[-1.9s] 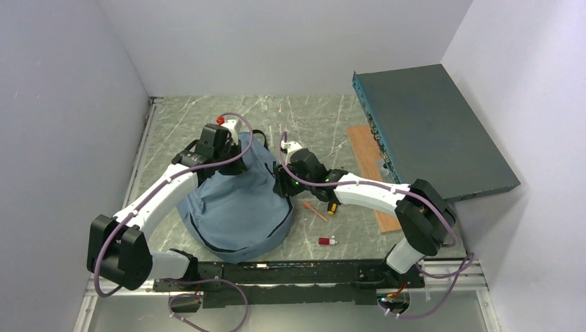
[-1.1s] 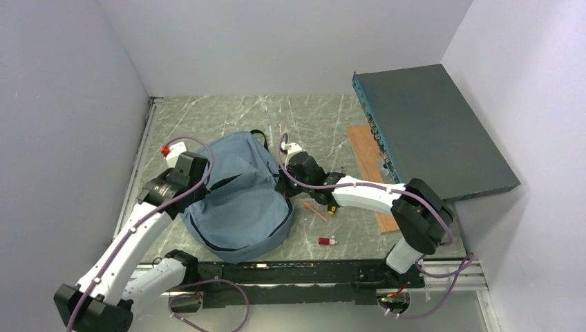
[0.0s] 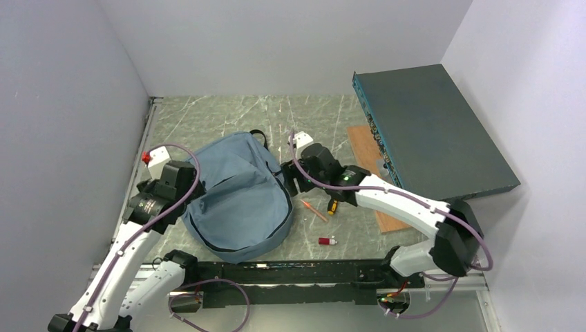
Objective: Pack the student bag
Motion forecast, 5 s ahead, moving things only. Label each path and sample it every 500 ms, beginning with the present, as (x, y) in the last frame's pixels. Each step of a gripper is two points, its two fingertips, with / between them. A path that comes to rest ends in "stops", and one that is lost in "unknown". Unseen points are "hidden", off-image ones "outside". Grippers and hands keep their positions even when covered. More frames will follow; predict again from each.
orange pen: (314, 211) (314, 211) (314, 211) (314, 211) (315, 210) (316, 203) (296, 186) (271, 178) (265, 182) (259, 187) (243, 194)
robot's left gripper: (165, 200)/(193, 187) (181, 156)/(212, 154) (201, 160)/(229, 164) (202, 159)/(230, 164) (206, 161)/(233, 166) (216, 166)/(237, 172) (217, 176)/(241, 185) (206, 166)/(233, 174) (209, 172)/(235, 181) (215, 175)/(226, 178) (223, 171)/(223, 171)
robot's right gripper: (286, 184)/(303, 174) (314, 190)/(336, 187) (309, 200)/(326, 195) (304, 209)/(314, 203) (307, 203)/(308, 202) (308, 188)/(310, 187) (286, 163)/(287, 162) (258, 168)/(259, 167) (253, 168)/(254, 168) (253, 175)/(253, 175) (233, 189)/(234, 190)

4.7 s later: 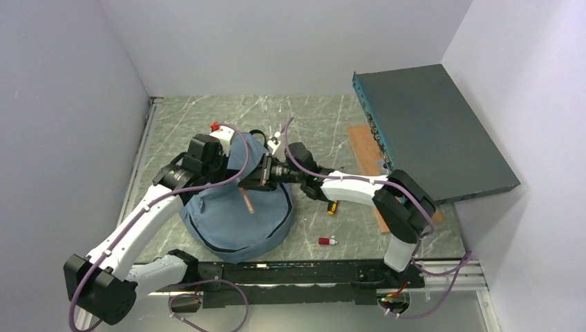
orange pen: (246, 198) (239, 191) (232, 184) (227, 180) hidden hidden hidden hidden hidden hidden hidden
robot's left gripper: (221, 170)/(223, 171) (224, 172)/(224, 172) (222, 169)/(222, 169) (221, 170)/(221, 170) (221, 173)/(221, 173) (219, 173)/(219, 173) (207, 165)/(207, 165) (209, 166)/(209, 166) (202, 164)/(220, 168) stops
robot's right gripper: (239, 185)/(240, 186) (229, 177)/(230, 178) (225, 168)/(226, 169) (235, 158)/(244, 163) (239, 168)/(250, 169) (240, 172)/(241, 172) (228, 169)/(240, 166) (256, 176)/(274, 164) (303, 217)/(323, 204) (314, 249)/(330, 234) (319, 248)/(327, 240)

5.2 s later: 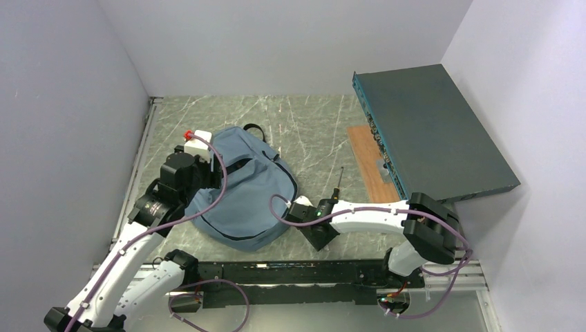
small red bottle with white cap: hidden hidden (273, 191) (236, 179) (228, 168) hidden hidden hidden hidden hidden hidden
robot's left gripper: (198, 162)/(220, 167) (196, 162)/(219, 166) (191, 161)/(214, 165) (189, 161)/(213, 165) (189, 161)/(213, 164) (190, 161)/(214, 164) (190, 160)/(215, 164) (187, 161)/(216, 165) (173, 172)/(204, 173) (156, 184)/(188, 182) (151, 190)/(183, 186)
robot's right gripper: (320, 245)/(326, 240) (322, 230)/(322, 230) (271, 193)/(272, 193) (234, 179)/(234, 179) (228, 164)/(228, 165) (225, 161)/(233, 165) (232, 169)/(243, 169) (236, 177)/(252, 164) (215, 165)/(232, 148) (199, 178)/(215, 157) (201, 183)/(213, 168)

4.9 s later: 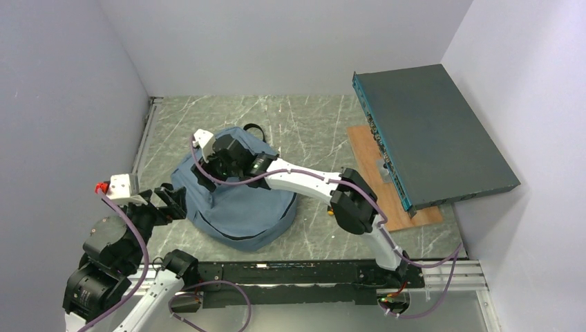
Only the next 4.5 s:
robot's left gripper: (151, 189)/(183, 186) (152, 191)/(184, 186) (167, 199)/(195, 192) (197, 200)/(218, 194) (210, 199)/(215, 197) (211, 199)/(211, 199) (209, 200)/(209, 200) (189, 184)/(215, 176) (181, 137)/(212, 143) (138, 123)/(175, 137)
robot's right gripper: (199, 183)/(212, 167) (205, 184)/(212, 174) (209, 179)/(209, 179) (215, 174)/(215, 174) (216, 173)/(216, 173) (241, 151)/(242, 151) (258, 146)/(261, 145) (273, 130)/(298, 117) (345, 107)/(379, 100) (411, 108)/(445, 111)

